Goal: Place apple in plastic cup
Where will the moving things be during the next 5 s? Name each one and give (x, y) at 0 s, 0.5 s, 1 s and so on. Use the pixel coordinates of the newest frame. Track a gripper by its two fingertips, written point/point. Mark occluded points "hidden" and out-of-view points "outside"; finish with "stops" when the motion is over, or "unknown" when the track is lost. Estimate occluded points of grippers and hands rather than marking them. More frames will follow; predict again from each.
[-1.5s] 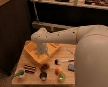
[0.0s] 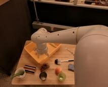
robot's right gripper: (38, 57)/(49, 56) (38, 57)/(49, 56) (38, 57)/(49, 56) (40, 57)/(51, 56) (48, 56)/(59, 55) (57, 59)/(68, 60) (55, 61)/(65, 63) (52, 64)/(61, 66) (54, 69)/(64, 70) (53, 68)/(63, 68) (53, 68)/(63, 68)

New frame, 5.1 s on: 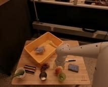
red apple: (58, 71) (58, 71) (58, 70) (57, 67) (57, 63) (57, 65) (59, 73) (61, 79) (62, 77) (62, 76) (63, 75)
robot's right gripper: (53, 68)/(63, 68) (53, 69)/(62, 68) (54, 70)/(61, 69) (56, 66)/(57, 66) (57, 60)/(58, 60) (58, 62)/(59, 63) (61, 72)/(61, 73) (62, 77)/(63, 77) (63, 75)/(63, 76) (60, 74)/(66, 77) (57, 72)/(70, 76)

